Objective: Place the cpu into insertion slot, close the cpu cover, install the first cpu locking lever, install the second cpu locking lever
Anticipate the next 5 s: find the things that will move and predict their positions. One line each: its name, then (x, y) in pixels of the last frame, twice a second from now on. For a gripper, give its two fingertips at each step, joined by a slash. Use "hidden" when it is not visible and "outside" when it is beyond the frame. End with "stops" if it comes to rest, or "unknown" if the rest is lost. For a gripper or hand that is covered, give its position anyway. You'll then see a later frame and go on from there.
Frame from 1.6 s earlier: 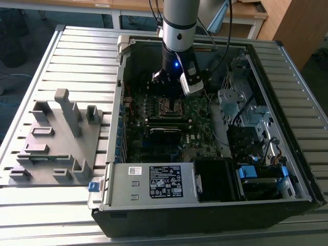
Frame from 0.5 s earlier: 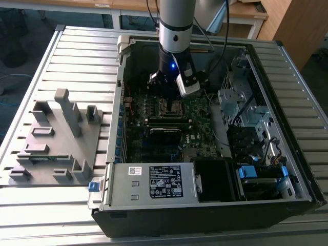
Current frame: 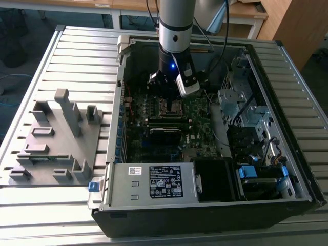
black robot gripper: (168, 111)/(170, 111) (166, 111)/(168, 111) (165, 113)/(167, 113) (164, 115)/(167, 115) (163, 115)/(166, 115) (162, 116)/(165, 116) (162, 116)/(164, 116) (161, 117)/(164, 117) (161, 118)/(164, 118) (160, 119)/(163, 119) (159, 119)/(162, 119)

